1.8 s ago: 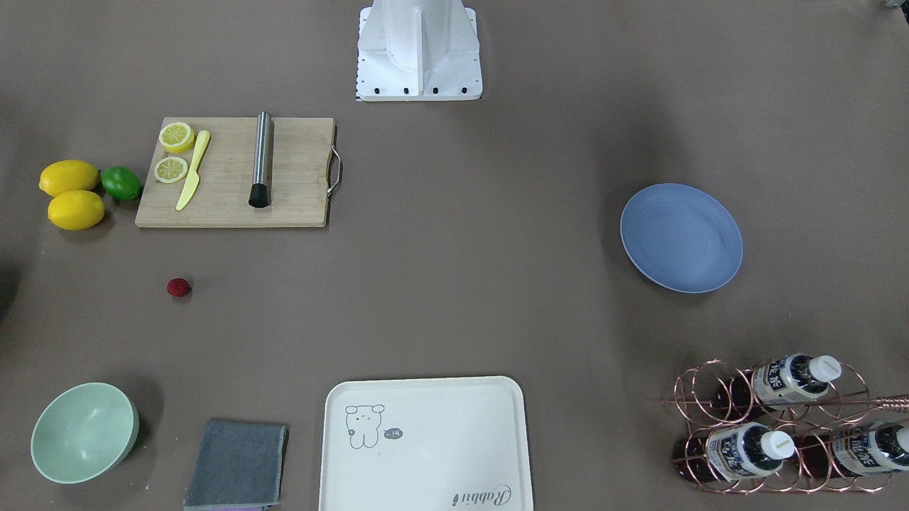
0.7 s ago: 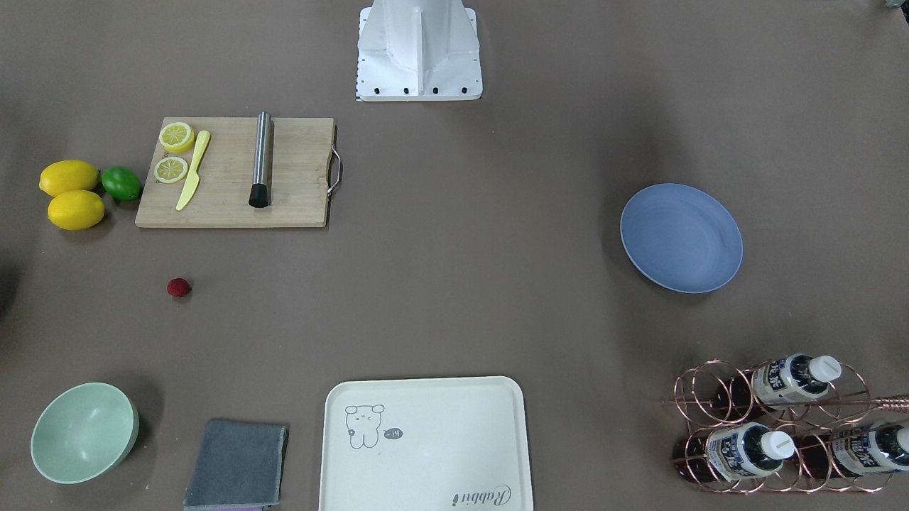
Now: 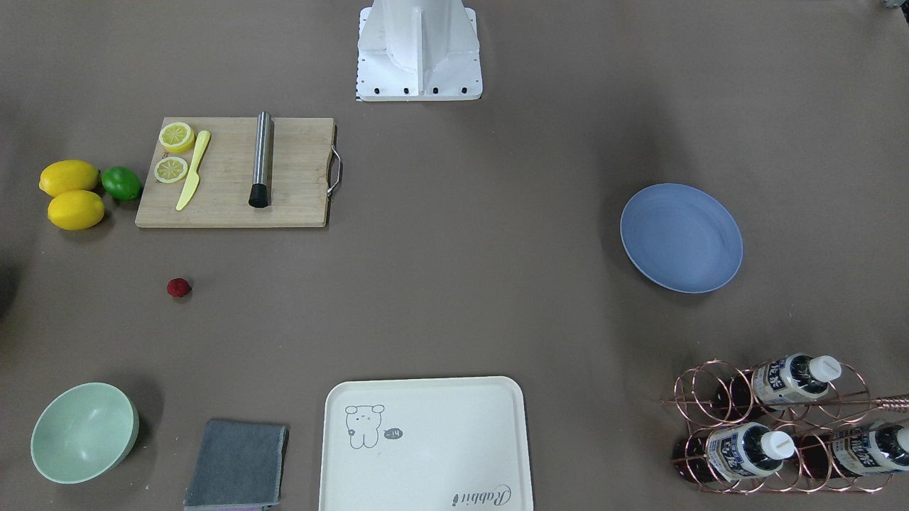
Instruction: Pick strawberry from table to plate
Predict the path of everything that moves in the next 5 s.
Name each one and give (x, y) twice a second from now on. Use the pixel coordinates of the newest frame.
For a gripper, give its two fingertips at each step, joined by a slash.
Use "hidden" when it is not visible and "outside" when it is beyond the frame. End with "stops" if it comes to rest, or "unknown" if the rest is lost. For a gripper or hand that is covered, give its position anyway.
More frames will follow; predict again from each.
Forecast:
robot's left gripper: outside outside outside outside outside outside outside (878, 220)/(830, 205) (800, 236)/(757, 222) (759, 243)/(719, 228) (741, 242)/(721, 235)

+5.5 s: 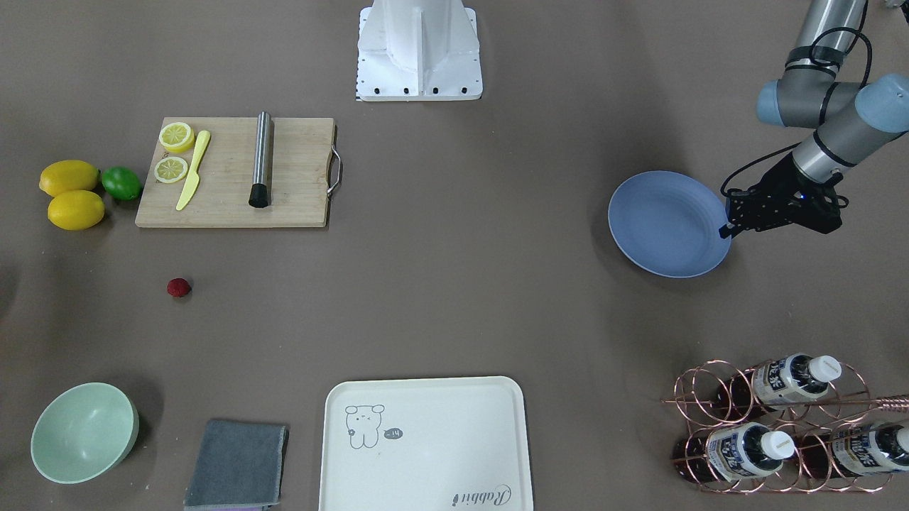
blue plate: (670, 224) (610, 222) (540, 213) (469, 203) (409, 195) (412, 196) (413, 196) (415, 198) (418, 202) (422, 207) (423, 209)
red strawberry: (179, 288) (179, 288) (179, 288) (179, 288) (179, 288) (179, 288) (176, 287) (185, 281) (209, 268) (234, 255) (318, 213)
robot's left gripper: (723, 236)/(720, 235) (673, 229)/(671, 229) (569, 220)/(567, 219) (482, 200)/(480, 199) (470, 197)/(468, 197) (473, 198)/(471, 197) (473, 197)/(471, 196) (479, 198)/(476, 197) (515, 200)/(476, 192) (569, 228)/(521, 211) (654, 255)/(601, 237)
robot's right gripper: outside outside (37, 257)/outside (111, 272)/(57, 264) (172, 286)/(121, 277) (195, 286)/(146, 277) (196, 284)/(154, 277) (188, 284)/(172, 281) (187, 281)/(170, 278) (223, 263)/(206, 260) (337, 213)/(320, 210)

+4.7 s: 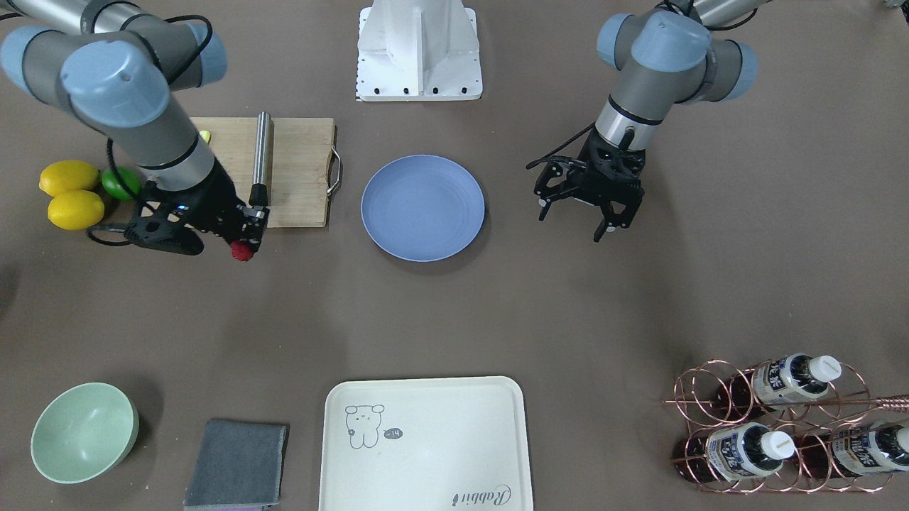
red strawberry: (241, 251) (354, 194) (384, 193) (404, 199) (418, 202) stops
robot's left gripper: (592, 238)/(543, 219) (680, 259)/(626, 242) (758, 255)/(704, 240) (807, 246)/(752, 234) (823, 243)/(768, 231) (831, 239)/(775, 228) (877, 232)/(819, 217) outside outside outside outside
robot's right gripper: (254, 249)/(237, 246) (369, 194)/(353, 191) (415, 182)/(399, 181) (425, 201)/(409, 200) (426, 201)/(410, 200) (440, 199)/(397, 196) (372, 198)/(319, 194) (144, 222)/(78, 224) outside outside outside

